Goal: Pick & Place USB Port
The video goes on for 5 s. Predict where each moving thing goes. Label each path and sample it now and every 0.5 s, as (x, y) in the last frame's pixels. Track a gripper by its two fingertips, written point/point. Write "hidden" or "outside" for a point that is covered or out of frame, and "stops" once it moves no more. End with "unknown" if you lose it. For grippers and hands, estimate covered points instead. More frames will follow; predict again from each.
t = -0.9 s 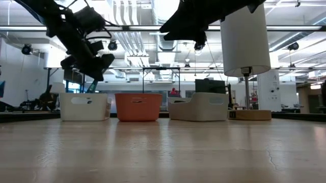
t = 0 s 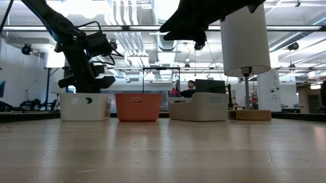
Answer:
robot's left gripper: (94, 101)/(97, 101) (96, 100)/(101, 100) (114, 72)/(118, 72) (109, 50)/(112, 48) (103, 42)/(105, 39) (97, 38)/(97, 34) (92, 40)/(92, 37) (90, 40)/(90, 36) (86, 36)/(86, 33) (86, 41)/(86, 38) (87, 46)/(86, 43)
robot's right gripper: (160, 32)/(164, 38) (160, 32)/(164, 38) (163, 24)/(166, 31) (188, 11)/(188, 18) (219, 11)/(216, 18) (240, 11)/(235, 17) (256, 3)/(247, 10) (265, 6)/(255, 13) (274, 10)/(263, 17) (274, 17)/(263, 23) (273, 19)/(263, 26)

